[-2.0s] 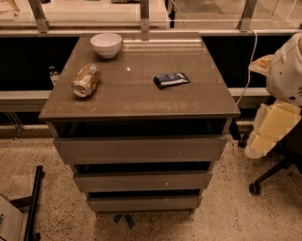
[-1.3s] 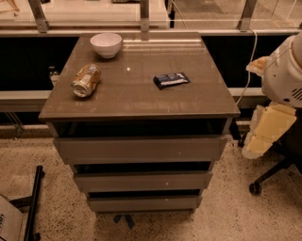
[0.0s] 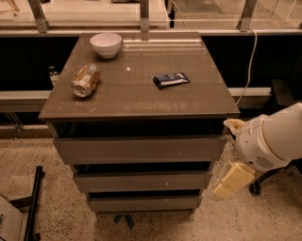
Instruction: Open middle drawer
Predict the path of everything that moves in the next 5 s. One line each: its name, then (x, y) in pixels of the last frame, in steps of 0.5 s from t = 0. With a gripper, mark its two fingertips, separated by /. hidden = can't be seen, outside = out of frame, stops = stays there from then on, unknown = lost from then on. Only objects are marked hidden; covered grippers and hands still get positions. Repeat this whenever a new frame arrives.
robot gripper: (225, 122)/(214, 198) (218, 135)/(204, 204) (215, 143)/(199, 208) (210, 149)/(195, 212) (205, 155)/(190, 217) (202, 162)/(185, 221) (201, 166)/(182, 219) (201, 168)/(180, 216) (201, 168)/(179, 209) (196, 167)/(176, 205) (192, 166)/(172, 201)

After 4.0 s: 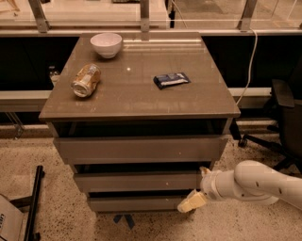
gray drawer: (143, 178) (143, 178) (143, 178) (143, 178) (142, 180) (142, 184) (142, 186) stops
robot gripper: (201, 168)/(179, 209) (196, 167)/(176, 205) (192, 166)/(172, 201) (189, 165)/(169, 198) (184, 171)/(173, 191) (179, 179)/(176, 188) (178, 179)/(172, 194) (179, 175)/(171, 201) (184, 171)/(177, 214) (184, 180)/(180, 214) (184, 183)/(181, 206)

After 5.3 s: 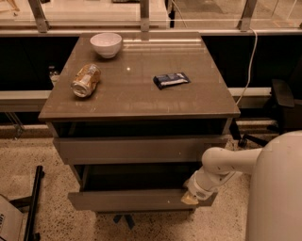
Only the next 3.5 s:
gray drawer: (143, 189) (143, 191) (143, 193) (143, 193) (143, 193) (143, 194) (143, 194) (143, 197)
robot gripper: (184, 185)/(182, 200) (183, 191)/(183, 203) (183, 197)/(183, 207) (183, 189)/(182, 219) (185, 186)/(182, 228) (186, 188)/(182, 229) (186, 194)/(182, 222) (184, 202)/(183, 217)

